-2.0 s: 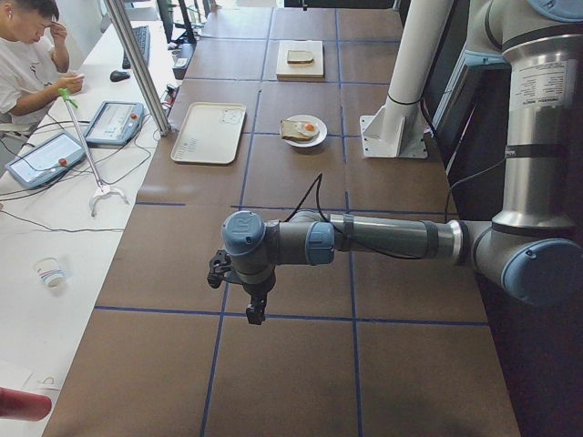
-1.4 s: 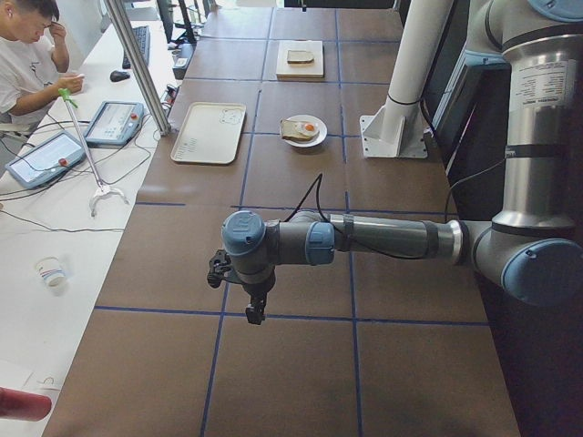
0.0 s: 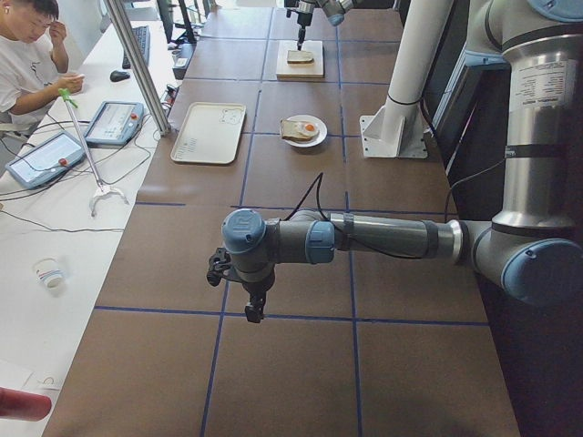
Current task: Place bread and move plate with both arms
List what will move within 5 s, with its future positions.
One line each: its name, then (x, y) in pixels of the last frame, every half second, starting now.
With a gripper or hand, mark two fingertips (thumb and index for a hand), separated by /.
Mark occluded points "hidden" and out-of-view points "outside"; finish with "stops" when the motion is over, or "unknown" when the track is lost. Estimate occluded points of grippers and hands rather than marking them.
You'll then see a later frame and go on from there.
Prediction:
plain bread slice: (301, 56) (301, 58) (301, 59) (299, 59) (297, 59) (293, 68) (289, 88) (287, 106) (296, 120) (298, 125) (299, 127)
hand on the left: (51, 27)/(50, 22) (51, 27)/(50, 21) (50, 26)/(49, 20) (55, 29)/(55, 25) (67, 38)/(69, 35) (72, 42)/(75, 39) (71, 40)/(72, 38) (65, 36)/(66, 32) (44, 20)/(46, 13) (42, 24)/(43, 18) (43, 25)/(43, 20)
robot's right gripper: (299, 51)/(298, 47) (301, 56)/(300, 52) (301, 57)/(300, 54) (301, 56)/(301, 56) (300, 52)/(300, 52) (287, 52)/(287, 52) (277, 66)/(277, 66) (289, 99)/(289, 99) (296, 108)/(296, 108) (300, 113)/(299, 113) (295, 109)/(294, 107)

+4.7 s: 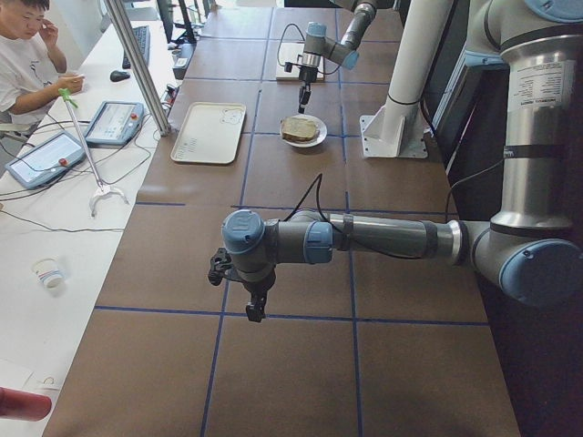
hand on the left: (42, 25)/(42, 20) (44, 25)/(44, 19) (50, 30)/(52, 27) (60, 40)/(65, 39) (63, 42)/(69, 43) (52, 29)/(53, 28) (41, 15)/(37, 13) (54, 15)/(52, 10) (56, 17)/(55, 10) (46, 17)/(45, 8) (39, 17)/(39, 8)
robot's left gripper: (262, 316)/(271, 284) (258, 314)/(268, 283) (242, 303)/(256, 274) (226, 287)/(244, 259) (231, 260)/(246, 236) (262, 212)/(268, 189) (290, 171)/(290, 148) (306, 151)/(304, 130) (305, 149)/(303, 137) (304, 150)/(302, 142) (303, 146)/(303, 143)
robot's right gripper: (299, 113)/(299, 113) (289, 102)/(289, 98) (272, 66)/(271, 59) (282, 25)/(277, 17) (307, 6)/outside (312, 6)/outside stops

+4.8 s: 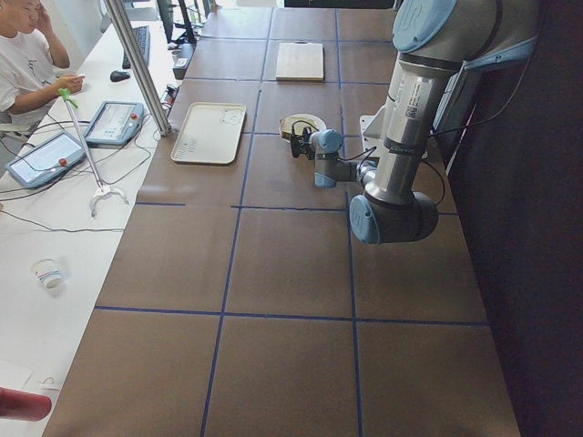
plain bread slice: (297, 126) (272, 121) (247, 116) (222, 112) (211, 118) (203, 124) stops
white round plate: (303, 129) (279, 124) (254, 119) (230, 114) (218, 120) (210, 127) stops
bread slice with fried egg: (298, 129) (273, 125) (248, 121) (223, 116) (212, 122) (204, 128) stops
robot's left gripper: (303, 147)/(302, 143) (303, 139)/(303, 138) (283, 123)/(283, 122) (237, 125)/(236, 124) (217, 132)/(217, 131) (220, 138)/(215, 128) (223, 148)/(216, 128) (230, 161)/(230, 141) (236, 181)/(248, 164) (254, 243)/(267, 218) (276, 298)/(287, 268)

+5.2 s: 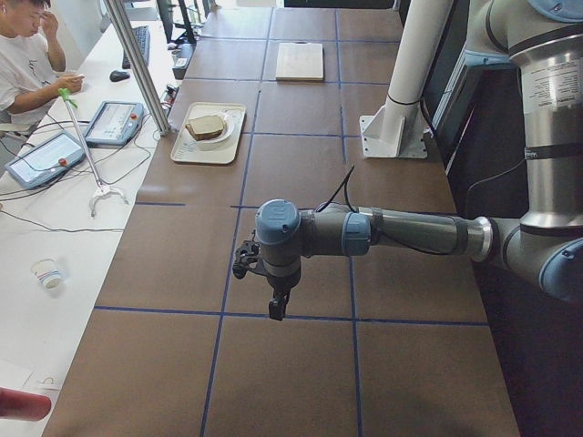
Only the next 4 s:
hand on the left: (42, 19)/(42, 13) (41, 18)/(42, 11) (40, 18)/(41, 11) (42, 18)/(42, 13) (50, 23)/(50, 19) (57, 27)/(59, 24) (65, 32)/(68, 30) (71, 33)/(77, 33) (78, 34)/(87, 35)
robot's left gripper: (282, 315)/(292, 284) (288, 327)/(296, 294) stops

